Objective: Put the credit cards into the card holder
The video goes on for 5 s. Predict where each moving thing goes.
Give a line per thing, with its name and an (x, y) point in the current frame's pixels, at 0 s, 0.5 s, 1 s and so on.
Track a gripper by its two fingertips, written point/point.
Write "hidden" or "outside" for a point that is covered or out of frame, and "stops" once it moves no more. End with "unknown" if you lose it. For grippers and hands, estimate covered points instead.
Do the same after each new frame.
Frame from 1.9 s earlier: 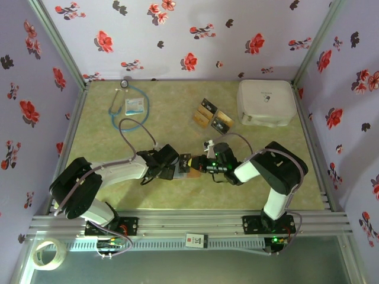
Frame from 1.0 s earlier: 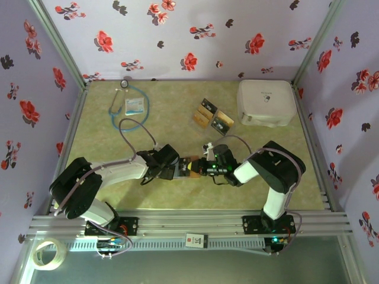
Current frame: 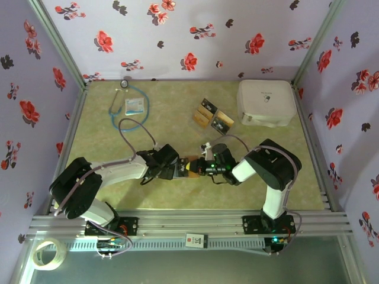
black credit card: (183, 167) (184, 167) (184, 166) (185, 166) (184, 166) (184, 167) (181, 168) (177, 169) stops
robot's left gripper: (147, 166)/(168, 170) (147, 166)/(168, 170) (140, 163)/(162, 165) (139, 167)/(160, 168) (138, 169)/(159, 171) stops
robot's right gripper: (187, 168)/(187, 168) (183, 166)/(187, 167) (183, 163)/(190, 165) (189, 159)/(196, 159) (194, 161)/(195, 161) (191, 162)/(192, 162) (186, 163)/(188, 163) (182, 166)/(183, 165) (178, 165)/(180, 164) (184, 168)/(186, 167) (183, 167)/(184, 167)

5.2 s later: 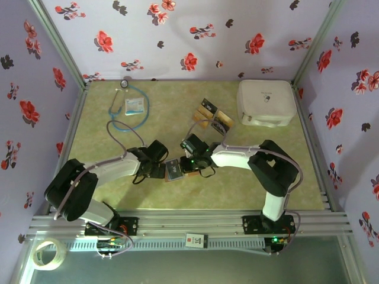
robot's left gripper: (138, 170)/(158, 171) (138, 170)/(159, 171) (138, 170)/(159, 171) (134, 165)/(156, 165) (137, 163)/(159, 162) (144, 164)/(164, 162) (152, 166)/(171, 164) (157, 166)/(176, 166) (160, 165)/(179, 165) (163, 165)/(181, 165) (165, 162)/(183, 160)
robot's right gripper: (183, 168)/(184, 168) (180, 170)/(182, 170) (178, 171)/(181, 170) (182, 158)/(191, 156) (198, 157)/(208, 157) (203, 160)/(204, 160) (205, 162)/(205, 162) stops

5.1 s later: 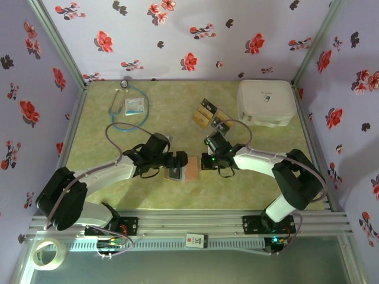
robot's left gripper: (167, 161)/(185, 159) (185, 162)/(202, 160) (184, 164)/(201, 159) (181, 159)/(199, 156) (166, 148)/(185, 143) (148, 152)/(166, 145) (145, 154)/(164, 147) (151, 157)/(169, 153) (159, 165)/(178, 163) (157, 164)/(177, 164) (156, 163)/(175, 164)
robot's right gripper: (203, 164)/(203, 164) (203, 164)/(209, 164) (212, 157)/(219, 157) (212, 156)/(220, 156) (200, 162)/(208, 162) (176, 166)/(177, 166) (184, 170)/(184, 170) (186, 172)/(186, 172) (185, 172)/(185, 172) (189, 165)/(189, 165) (192, 170)/(192, 170)

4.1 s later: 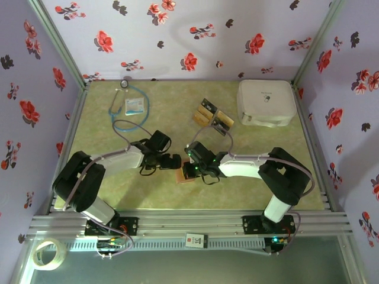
robot's right gripper: (185, 171)/(185, 171) (190, 165)/(190, 165) (192, 170)/(192, 170) (191, 170)/(191, 170) (193, 164)/(196, 163) (197, 161)/(203, 160) (200, 163)/(200, 163) (199, 163)/(199, 163) (196, 163)/(196, 163) (189, 162)/(189, 162) (185, 165)/(185, 165)

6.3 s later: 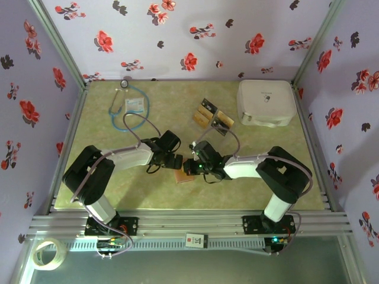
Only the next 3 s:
robot's left gripper: (157, 161)/(177, 163) (157, 161)/(177, 163) (158, 145)/(179, 148) (136, 129)/(158, 129) (91, 140)/(115, 135) (97, 138)/(118, 135) (101, 132)/(122, 130)
robot's right gripper: (185, 168)/(185, 168) (184, 169)/(185, 169) (184, 159)/(202, 157) (230, 144)/(251, 148) (263, 130)/(285, 139) (263, 133)/(284, 139) (259, 130)/(279, 135)

